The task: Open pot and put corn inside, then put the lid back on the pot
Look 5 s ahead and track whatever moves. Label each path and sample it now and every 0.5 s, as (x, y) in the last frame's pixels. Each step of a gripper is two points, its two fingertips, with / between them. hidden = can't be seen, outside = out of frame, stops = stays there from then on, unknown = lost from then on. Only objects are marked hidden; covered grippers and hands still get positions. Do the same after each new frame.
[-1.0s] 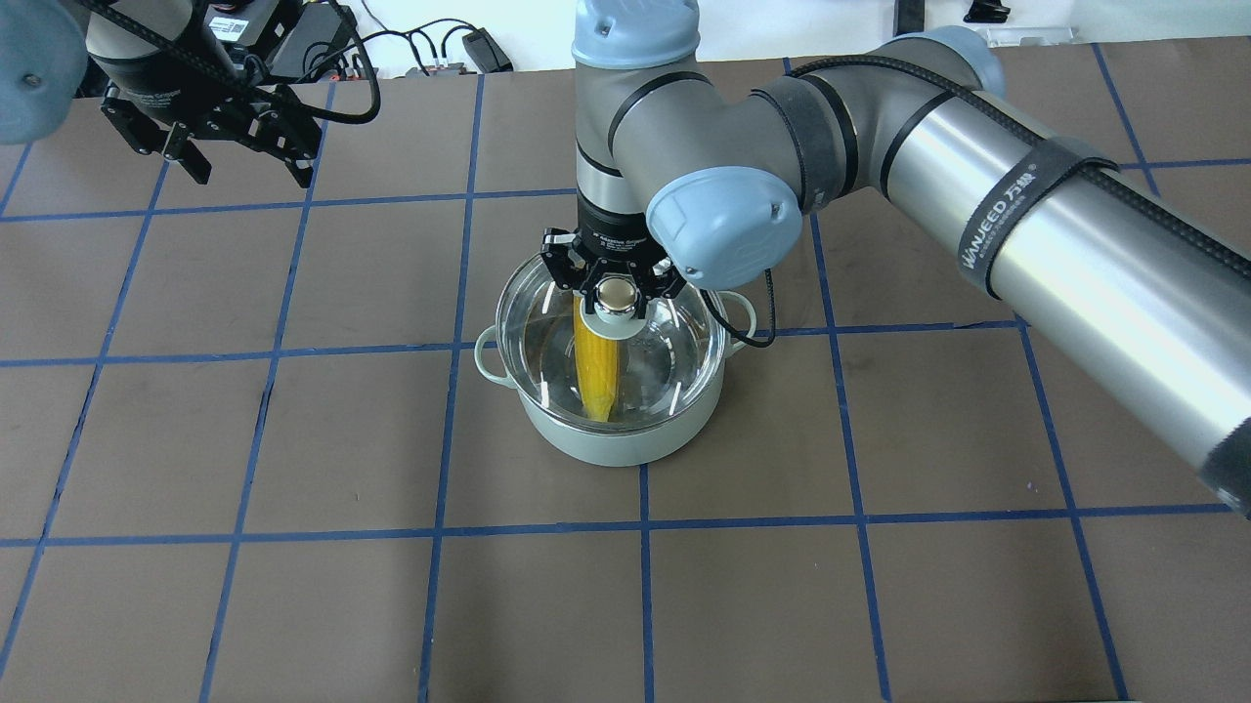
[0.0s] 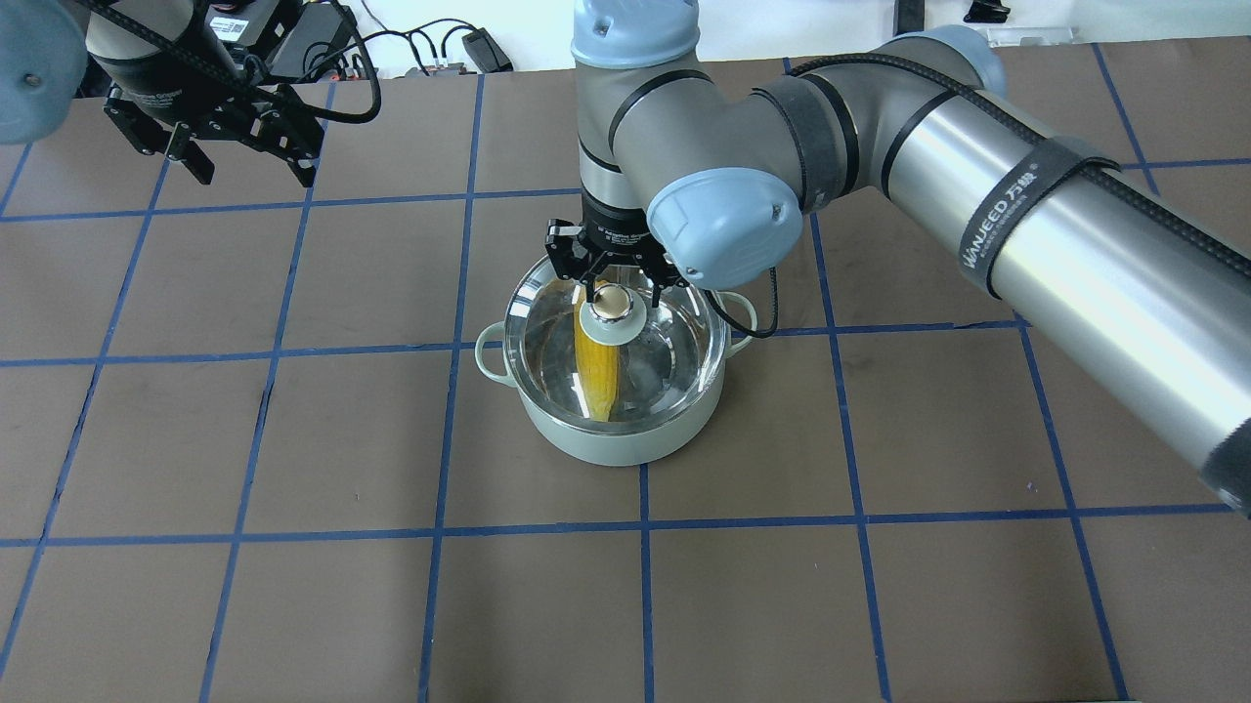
robot's right gripper: (596, 297)/(653, 301) (593, 273)/(673, 278) (699, 157)/(794, 169) (803, 101)/(902, 122) (828, 102)/(927, 124) (832, 108)/(932, 129) (840, 108)/(940, 129) (848, 112)/(949, 132) (848, 127)/(949, 145) (849, 139)/(951, 156) (857, 139)/(959, 155)

